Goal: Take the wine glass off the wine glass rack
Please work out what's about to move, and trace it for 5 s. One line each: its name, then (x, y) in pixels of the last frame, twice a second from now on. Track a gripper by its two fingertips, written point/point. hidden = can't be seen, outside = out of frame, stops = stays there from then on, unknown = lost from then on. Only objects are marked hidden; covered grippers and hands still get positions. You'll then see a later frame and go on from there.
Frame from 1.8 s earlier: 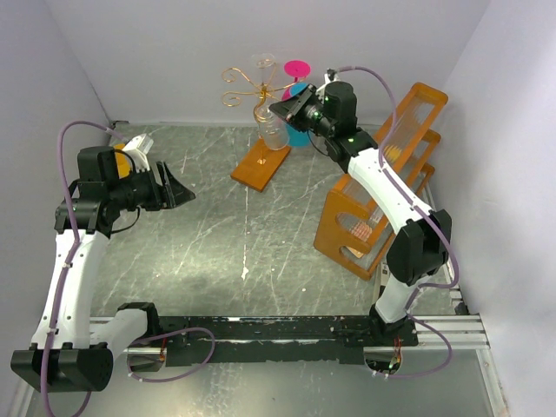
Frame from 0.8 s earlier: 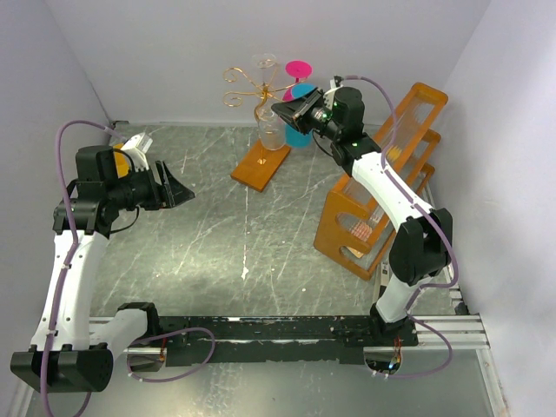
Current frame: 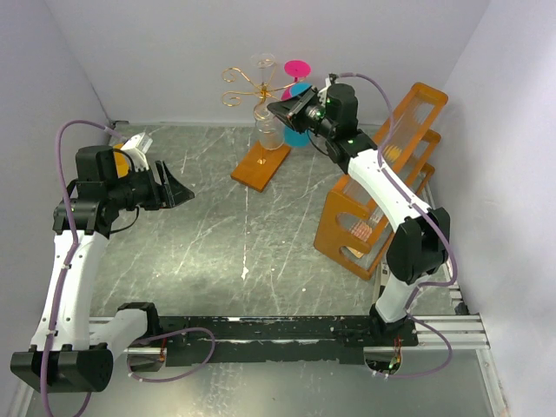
clear wine glass: (269, 129) (265, 125) (268, 122) (280, 122) (289, 130) (273, 146) (227, 157) (215, 156) (212, 154) (212, 163) (204, 182)
robot's left gripper: (177, 195)/(193, 194) (176, 195)/(193, 194) (176, 195)/(192, 194) (176, 195)/(193, 194) (177, 195)/(194, 194) (206, 182)/(210, 176) (210, 178)/(200, 167) (202, 167)/(186, 160) (195, 157)/(189, 155) (192, 158)/(192, 158) (205, 175)/(205, 175)
robot's right gripper: (269, 107)/(269, 108) (263, 103)/(263, 104) (267, 100)/(268, 101) (280, 97)/(280, 98) (294, 106)/(295, 107) (284, 121)/(285, 122) (240, 131)/(239, 132) (232, 137)/(231, 138) (233, 134)/(232, 136) (242, 138)/(235, 147) (270, 121)/(276, 133)

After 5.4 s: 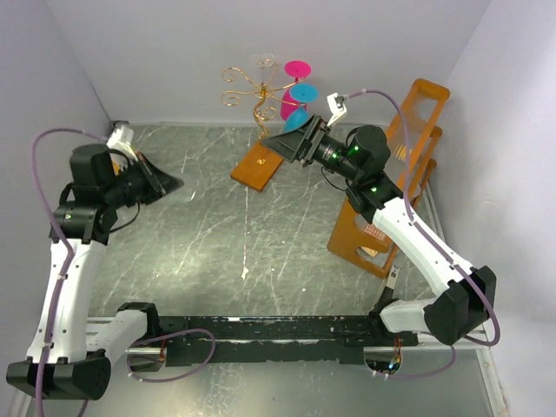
clear wine glass: (169, 187) (138, 232) (116, 243) stops
robot's left gripper: (181, 182)/(181, 182) (151, 226)/(151, 226) (124, 234)/(124, 234) (104, 235)/(124, 220) (120, 211)/(144, 194) (175, 197)/(194, 194) (191, 206)/(208, 211) (195, 215)/(213, 221) stops
robot's right gripper: (262, 139)/(273, 142) (282, 140)/(300, 134) (287, 144)/(310, 138) (287, 146)/(311, 139) (295, 133)/(324, 129) (296, 103)/(327, 106) (310, 90)/(333, 96) (306, 84)/(323, 90) (301, 90)/(315, 95) (306, 88)/(310, 90) (307, 87)/(309, 88)

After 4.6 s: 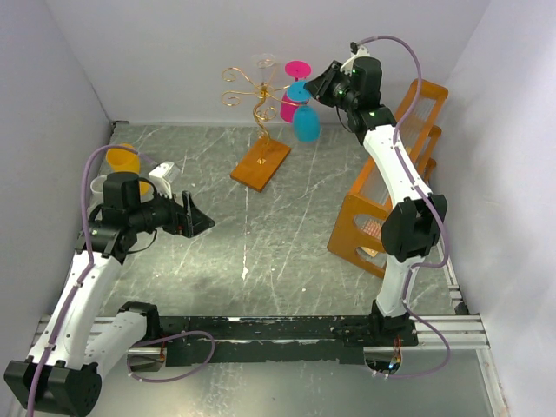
blue wine glass: (304, 116) (307, 116) (307, 115) (302, 115) (300, 109) (298, 103) (302, 107) (311, 106) (319, 112) (316, 130) (276, 151)
robot's left gripper: (194, 215)/(213, 221) (193, 216)/(212, 222) (191, 213)/(211, 219) (191, 212)/(211, 218) (191, 212)/(211, 218) (190, 212)/(210, 218) (190, 212)/(210, 218) (190, 212)/(210, 218) (190, 213)/(210, 218) (205, 206)/(220, 210) (223, 194)/(223, 190)
robot's right gripper: (307, 87)/(309, 88) (307, 88)/(309, 89) (309, 88)/(310, 88) (305, 90)/(305, 91) (299, 87)/(299, 87) (298, 77)/(299, 78) (306, 82)/(306, 83) (314, 80)/(315, 81) (324, 85)/(325, 85) (332, 107)/(332, 107) (295, 126)/(295, 126)

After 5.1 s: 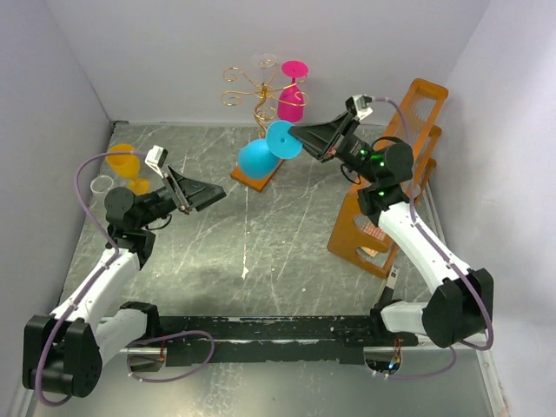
blue wine glass: (267, 153) (254, 161) (242, 167) (233, 163) (217, 181) (180, 201) (150, 217) (145, 222) (144, 220) stops
robot's left gripper: (224, 193)/(222, 188) (224, 181)/(211, 180) (224, 176)/(211, 171) (210, 167)/(210, 167) (211, 165)/(211, 165) (184, 201)/(184, 201) (160, 209)/(160, 209) (156, 216)/(156, 216) (149, 219)/(162, 216) (150, 205)/(171, 200) (155, 198)/(176, 194)
robot's right gripper: (290, 128)/(290, 128) (279, 137)/(278, 138) (273, 139)/(273, 139) (278, 134)/(272, 138) (311, 119)/(307, 126) (311, 121)/(318, 124) (316, 119)/(329, 121) (316, 103)/(336, 107) (312, 75)/(333, 81) (301, 65)/(320, 73) (300, 66)/(313, 73)

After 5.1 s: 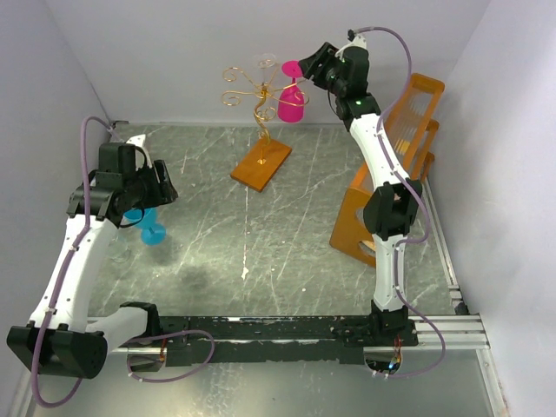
pink wine glass: (292, 95) (290, 94) (299, 91) (304, 93) (301, 94) (294, 89) (290, 86) (295, 81) (305, 75) (341, 76) (327, 104)
robot's left gripper: (156, 198)/(177, 194) (157, 198)/(178, 194) (156, 196)/(177, 192) (155, 194)/(176, 190) (155, 194)/(176, 190) (155, 194)/(175, 190) (155, 194)/(175, 190) (154, 194)/(175, 190) (154, 194)/(175, 190) (169, 190)/(189, 187) (208, 173)/(215, 172)
robot's right gripper: (301, 64)/(312, 70) (301, 68)/(307, 71) (305, 66)/(308, 67) (306, 67)/(308, 68) (305, 68)/(305, 68) (297, 64)/(297, 65) (290, 65)/(290, 65) (293, 56)/(294, 57) (307, 54)/(308, 54) (348, 52)/(348, 52) (344, 89)/(344, 90)

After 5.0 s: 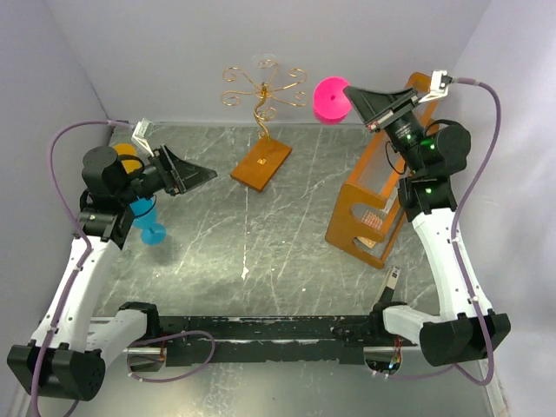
pink wine glass: (331, 102) (253, 145) (233, 150) (223, 150) (222, 157) (201, 163) (181, 179) (173, 195) stops
robot's left gripper: (207, 174)/(215, 172) (211, 157)/(208, 158) (201, 160)/(190, 160) (198, 157)/(187, 156) (192, 162)/(192, 162) (185, 144)/(185, 144) (194, 172)/(194, 172) (186, 189)/(186, 189) (177, 192)/(190, 191) (167, 167)/(188, 165) (166, 154)/(187, 152)
robot's right gripper: (346, 87)/(346, 87) (276, 125)/(276, 125) (270, 127)/(269, 127) (259, 123)/(258, 123) (280, 120)/(276, 126) (307, 95)/(322, 99) (276, 109)/(292, 117) (268, 106)/(281, 117) (264, 111)/(273, 124) (265, 109)/(267, 113) (265, 110)/(265, 112)

